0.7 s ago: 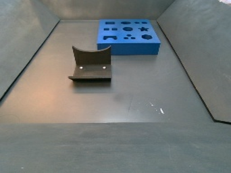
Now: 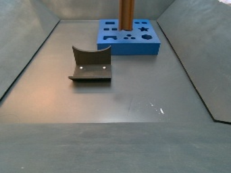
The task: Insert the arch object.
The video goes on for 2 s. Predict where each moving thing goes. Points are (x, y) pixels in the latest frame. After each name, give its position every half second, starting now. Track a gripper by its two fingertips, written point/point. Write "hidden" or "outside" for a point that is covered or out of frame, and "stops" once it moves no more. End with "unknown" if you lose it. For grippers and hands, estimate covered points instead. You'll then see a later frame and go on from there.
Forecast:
brown arch peg: (126, 11) (117, 18) (109, 19) (109, 19) (110, 22)
robot gripper: outside (108, 3)/(126, 3) (100, 4)/(118, 4) (100, 4)/(118, 4) (102, 9)/(119, 10)

